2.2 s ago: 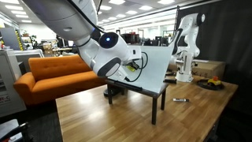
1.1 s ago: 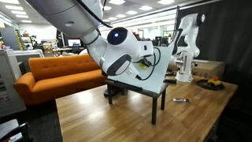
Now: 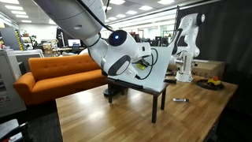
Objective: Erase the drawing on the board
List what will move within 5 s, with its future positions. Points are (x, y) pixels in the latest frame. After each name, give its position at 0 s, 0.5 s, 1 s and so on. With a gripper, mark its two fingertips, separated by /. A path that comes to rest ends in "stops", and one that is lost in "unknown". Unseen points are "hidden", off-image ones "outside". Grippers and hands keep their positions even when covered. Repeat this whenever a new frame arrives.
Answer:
yellow eraser: (141, 66) (136, 65) (135, 65) (136, 61) (138, 59) (138, 59) (138, 59) (137, 58) (139, 58) (141, 57) (145, 57)
gripper: (145, 65)/(140, 61) (140, 65)/(135, 61) (139, 64)/(133, 61) (140, 61)/(134, 58) (142, 57)/(136, 54) (143, 58)/(137, 55) (142, 58)/(136, 55) (141, 58)/(135, 55) (140, 58)/(135, 55) (144, 56)/(139, 53) (149, 57)/(143, 54)

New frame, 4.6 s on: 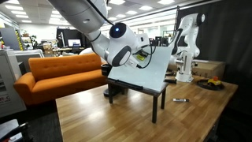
yellow eraser: (141, 57) (145, 57) (142, 58) (138, 60) (135, 60) (134, 60) (136, 59) (139, 58) (138, 58) (135, 59) (132, 58)
gripper: (145, 56)/(139, 53) (149, 57)/(144, 54) (147, 57)/(141, 55) (143, 58)/(137, 56) (139, 59)/(134, 57) (138, 59)/(132, 57) (142, 56)/(136, 54) (146, 56)/(140, 55) (143, 57)/(137, 55) (139, 58)/(133, 56) (136, 57)/(131, 55)

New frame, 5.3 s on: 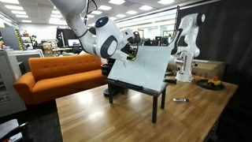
yellow eraser: (131, 57) (130, 57) (127, 57) (125, 56) (125, 56) (124, 57) (124, 59) (123, 62) (124, 65) (127, 67) (129, 70)
gripper: (135, 55)/(129, 55) (133, 55)/(127, 54) (130, 54)/(125, 54) (128, 54)/(123, 55) (128, 54)/(122, 55) (127, 55)/(122, 55) (127, 57)/(121, 58) (126, 60)/(120, 61) (127, 62)/(121, 64) (130, 65)/(124, 66) (133, 67)/(127, 69)

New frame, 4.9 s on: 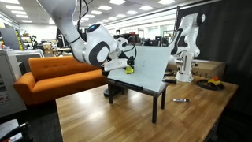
yellow eraser: (129, 70) (128, 71) (122, 71) (115, 67) (108, 69) (104, 77) (107, 82) (115, 92) (116, 98) (121, 109) (119, 114)
gripper: (132, 67)/(126, 69) (131, 68)/(125, 70) (126, 68)/(120, 70) (119, 64)/(113, 63) (112, 67)/(107, 66) (107, 76)/(103, 74) (112, 80)/(108, 77) (119, 93)/(116, 88) (119, 99)/(117, 93) (123, 110)/(122, 105) (122, 116)/(120, 110)

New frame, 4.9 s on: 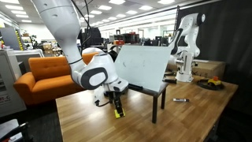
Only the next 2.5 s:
yellow eraser: (120, 113) (119, 117) (119, 125) stops
gripper: (122, 115)/(121, 109) (121, 119)/(120, 113) (121, 120)/(118, 110) (119, 112)/(115, 103) (108, 100)/(104, 93) (98, 89)/(93, 82)

